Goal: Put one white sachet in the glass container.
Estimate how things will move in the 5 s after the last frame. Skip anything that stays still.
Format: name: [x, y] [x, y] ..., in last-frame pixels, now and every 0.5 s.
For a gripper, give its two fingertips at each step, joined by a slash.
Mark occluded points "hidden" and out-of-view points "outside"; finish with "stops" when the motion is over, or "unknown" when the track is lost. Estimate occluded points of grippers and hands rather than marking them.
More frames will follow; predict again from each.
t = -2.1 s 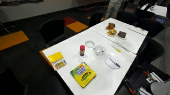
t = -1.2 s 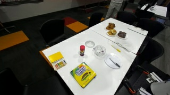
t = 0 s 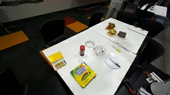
gripper: [144, 11]/[137, 11] [144, 11]/[137, 11] [144, 11]/[137, 11] [144, 11]/[137, 11] [144, 11]/[137, 11] [144, 11]/[137, 11] [143, 12]/[136, 12] [134, 17]/[128, 14] [125, 24]/[119, 20] [121, 29]/[115, 25] [119, 29]/[113, 26]

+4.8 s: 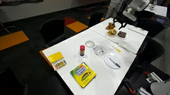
gripper: [119, 29]/[113, 26] [118, 30]/[112, 26] [115, 33]/[109, 29] [111, 38]/[105, 35] [108, 43]/[102, 39] [104, 45]/[98, 42] [101, 48]/[95, 45] [104, 48]/[98, 45] [106, 47]/[100, 45] [100, 48]/[94, 46] [100, 48]/[94, 46]

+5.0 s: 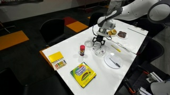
white sachet: [97, 47] [97, 47] [98, 47] [97, 46] [95, 43] [95, 43] [97, 43] [100, 45] [103, 48] [104, 49] [103, 51]
gripper: [100, 48]/[94, 46] [99, 48]/[96, 47] [98, 47]/[98, 47] [98, 45]/[98, 45] [96, 42]/[95, 42] [94, 42]/[94, 42] [96, 41]/[96, 41] [101, 44]/[100, 44] [105, 48]/[104, 48] [105, 48]/[105, 48] [104, 50]/[104, 50]

